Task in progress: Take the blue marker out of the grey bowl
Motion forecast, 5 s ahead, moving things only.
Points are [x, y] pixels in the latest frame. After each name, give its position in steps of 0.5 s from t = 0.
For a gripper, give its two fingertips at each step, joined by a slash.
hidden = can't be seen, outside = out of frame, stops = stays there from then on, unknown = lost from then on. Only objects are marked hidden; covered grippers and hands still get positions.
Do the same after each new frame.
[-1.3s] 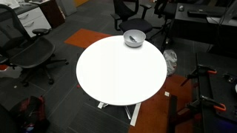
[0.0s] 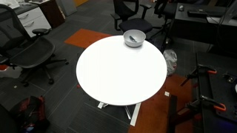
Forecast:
blue marker: [133, 39] [133, 39] [133, 39] [133, 39] [133, 39] [133, 39] [133, 39] [133, 39] [133, 39] [133, 38] [134, 31]
gripper: outside outside/[155, 2] [152, 13]/[142, 16] [147, 21]/[137, 25] [143, 27]/[134, 31] [140, 31]/[131, 35] [138, 34]/[130, 38] [137, 36]/[129, 40] [135, 39]/[132, 40] [134, 38]/[132, 39] [132, 29]/[130, 30]

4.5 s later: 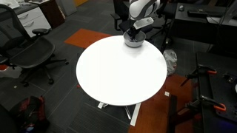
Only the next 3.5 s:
blue marker: [133, 39] [134, 32] [145, 33] [154, 37] [156, 44] [154, 49] [150, 55] [148, 60]
gripper: [134, 39]/[132, 39] [132, 30]/[130, 30] [139, 29]/[138, 30] [151, 37]/[150, 38] [152, 42]/[151, 44] [151, 48]/[150, 49] [148, 50]/[146, 52] [147, 45]/[143, 52]

